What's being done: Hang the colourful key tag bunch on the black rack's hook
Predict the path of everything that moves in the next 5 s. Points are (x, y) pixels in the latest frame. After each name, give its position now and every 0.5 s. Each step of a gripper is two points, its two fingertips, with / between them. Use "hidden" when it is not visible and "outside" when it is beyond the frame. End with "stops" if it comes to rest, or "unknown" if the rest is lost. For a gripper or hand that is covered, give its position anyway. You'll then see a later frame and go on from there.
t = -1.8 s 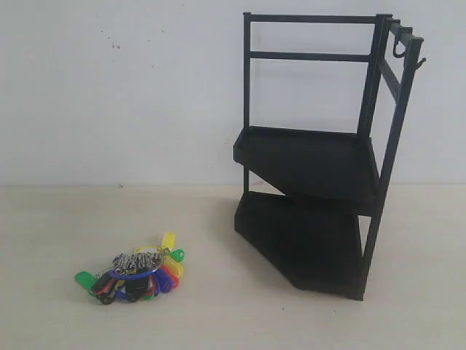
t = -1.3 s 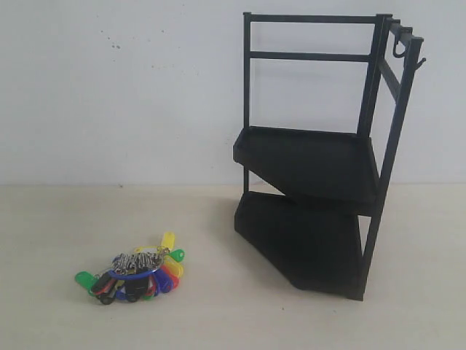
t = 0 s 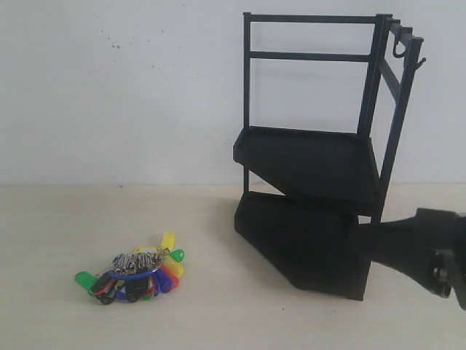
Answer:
colourful key tag bunch: (134, 272) (134, 272) (134, 272) (134, 272) (134, 272) (134, 272) (134, 272) (134, 272) (137, 273) (141, 277) (105, 236)
robot's right gripper: (350, 230)/(351, 230) (364, 248)/(364, 249) (347, 331)/(347, 331) (188, 295)/(204, 270) (98, 258)/(116, 235) (101, 281)/(125, 244) (114, 285)/(127, 259) (119, 293)/(131, 267) (125, 287)/(129, 278) (126, 277)/(128, 273) (85, 185)/(87, 183)

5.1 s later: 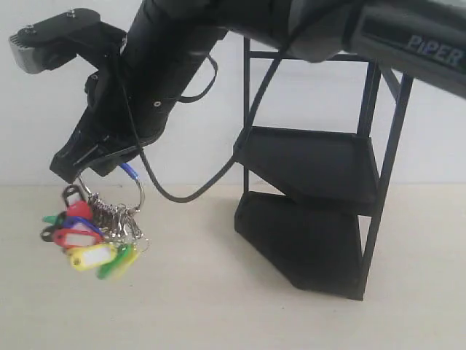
colourful key tag bunch: (96, 225) (100, 227) (213, 95) (332, 51) (379, 71) (425, 90) (452, 115) (423, 127) (407, 133) (389, 141) (383, 142)
robot's right gripper: (94, 170)/(96, 168) (98, 136)/(101, 133) (205, 13)/(207, 11) outside outside outside (452, 47)/(455, 46) (418, 58)/(420, 57) (410, 63)/(426, 58) (410, 41)/(449, 32) outside

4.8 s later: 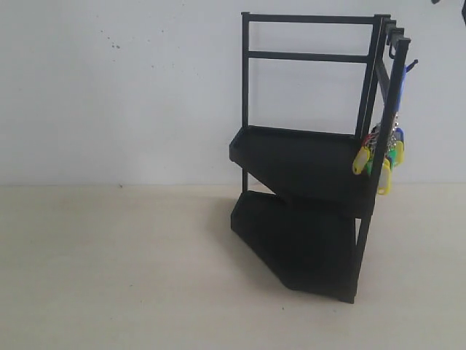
robot's right gripper: (458, 18)/outside outside (463, 191)/(463, 191) (464, 191)/(465, 191) outside outside stops

